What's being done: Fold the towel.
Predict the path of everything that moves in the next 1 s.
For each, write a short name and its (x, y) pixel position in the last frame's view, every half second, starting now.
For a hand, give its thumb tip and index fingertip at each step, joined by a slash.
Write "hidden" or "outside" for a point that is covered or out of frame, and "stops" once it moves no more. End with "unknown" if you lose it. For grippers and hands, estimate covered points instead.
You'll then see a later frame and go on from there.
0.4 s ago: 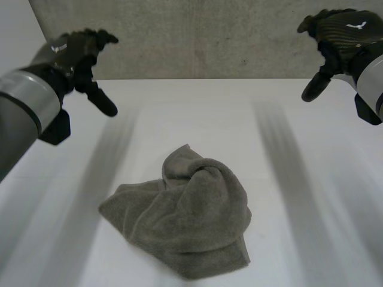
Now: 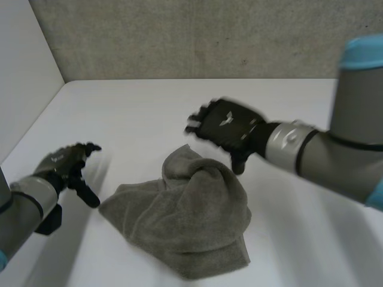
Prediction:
gray terry towel: (184, 216) (185, 219) (180, 18)
left hand: (96, 204)/(99, 148) (110, 222)/(117, 197) outside
right hand: (238, 172)/(186, 130) (190, 191)/(165, 178) outside

